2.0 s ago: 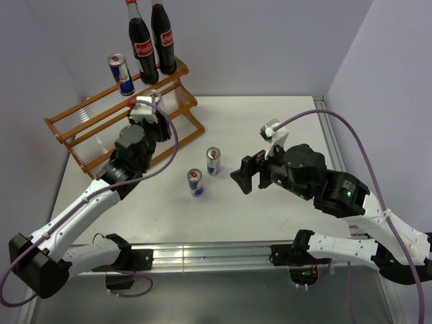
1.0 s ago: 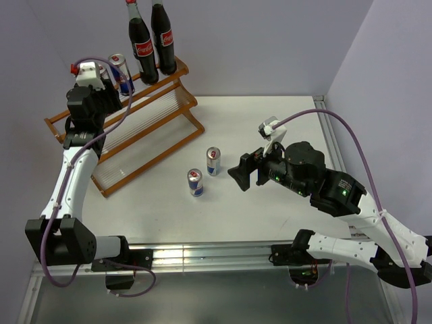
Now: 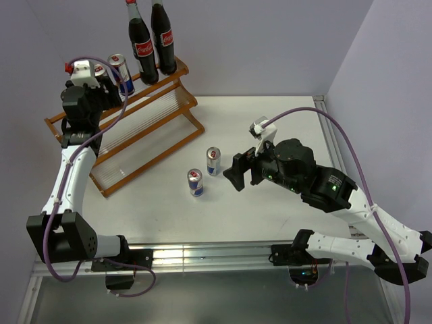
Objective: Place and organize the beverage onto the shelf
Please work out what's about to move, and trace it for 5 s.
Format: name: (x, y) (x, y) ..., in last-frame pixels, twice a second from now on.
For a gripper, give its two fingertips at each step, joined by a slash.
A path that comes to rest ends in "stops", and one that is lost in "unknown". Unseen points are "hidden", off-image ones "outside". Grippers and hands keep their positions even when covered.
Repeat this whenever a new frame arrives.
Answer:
blue and silver Red Bull can: (195, 182) (195, 182) (195, 182) (195, 182) (195, 182) (204, 183) (227, 176) (237, 179) (231, 184) (223, 187) hidden
robot's left gripper: (95, 90)/(117, 87) (86, 87)/(114, 83) (65, 82)/(97, 77) (76, 111)/(106, 105) (104, 121)/(132, 119) (128, 124)/(153, 126) (177, 151)/(199, 159) (207, 176)/(224, 193) (216, 176)/(234, 197) (215, 177)/(233, 196) (217, 181)/(228, 191)
robot's right gripper: (224, 171)/(245, 156) (218, 170)/(239, 156) (201, 172)/(223, 161) (191, 176)/(212, 166) (185, 180)/(202, 170) (193, 182)/(206, 174) (219, 173)/(233, 167) (233, 173)/(248, 166) (226, 180)/(241, 172) (217, 187)/(231, 177) (212, 187)/(227, 175)

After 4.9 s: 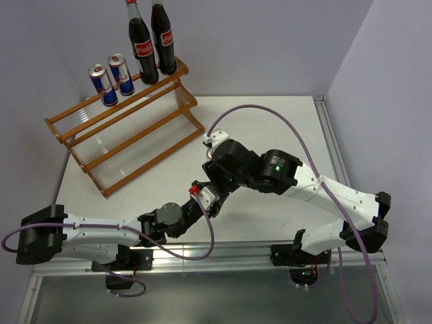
blue and silver Red Bull can: hidden (205, 176) (164, 144) (118, 111) (86, 94) (80, 91) (82, 92) (84, 93) (84, 93) (84, 93) hidden
robot's left gripper: (218, 181)/(229, 192) (203, 170)/(215, 178) (162, 148)/(177, 149) (111, 113)/(127, 107) (79, 104)/(94, 97) (71, 91)/(87, 86) (76, 96)/(92, 92) (78, 96)/(94, 91) (69, 95)/(94, 88) (57, 92)/(88, 82) (74, 83)/(106, 77)
robot's right gripper: (213, 186)/(227, 176) (209, 181)/(232, 166) (221, 171)/(244, 159) (220, 175)/(242, 163) (224, 174)/(246, 162) (223, 175)/(244, 163) (221, 176)/(242, 163) (221, 177)/(242, 164) (220, 177)/(241, 164) (212, 167)/(235, 157) (204, 158)/(225, 151)

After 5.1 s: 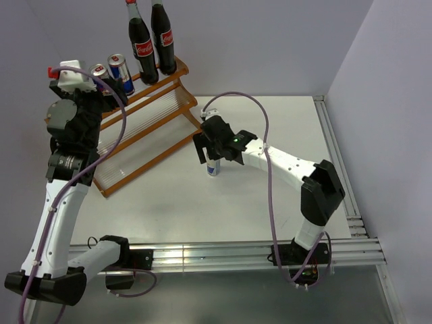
blue and silver Red Bull can: (213, 161) (213, 161) (228, 159) (244, 158) (239, 167) (230, 169) (224, 167) (211, 158) (184, 138) (146, 111) hidden
robot's left gripper: (89, 81)/(120, 78) (150, 94)/(176, 100) (189, 111)/(213, 123) (216, 148)/(233, 166) (222, 158)/(237, 177) (220, 158)/(236, 175) (221, 162)/(231, 172) (213, 155)/(224, 163) (182, 143)/(195, 147) (123, 111)/(139, 107) (72, 112)/(88, 104)
robot's right gripper: (203, 156)/(224, 149) (207, 154)/(219, 149) (221, 150)/(235, 147) (242, 146)/(257, 144) (233, 157)/(248, 153) (223, 160)/(238, 155) (217, 159)/(233, 153) (211, 154)/(236, 147) (234, 140)/(258, 136) (230, 154)/(253, 149) (229, 154)/(251, 149)

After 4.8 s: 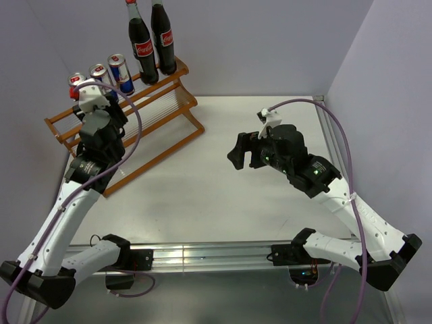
robot's left gripper: (95, 108)/(111, 102) (51, 113)/(67, 104) (56, 111)/(71, 103) (58, 112)/(72, 104) (57, 112)/(73, 103) (47, 112)/(72, 97) (38, 112)/(68, 96) (84, 127)/(114, 120) (88, 149)/(118, 142) (95, 168)/(122, 162) (94, 169)/(122, 163)
robot's right gripper: (229, 155)/(251, 149) (228, 154)/(249, 148) (227, 156)/(249, 150) (228, 157)/(249, 151) (227, 158)/(248, 151) (227, 158)/(248, 151) (237, 149)/(261, 145) (265, 142)/(292, 141) (285, 151)/(313, 150) (284, 166)/(311, 165) (283, 167)/(310, 167)

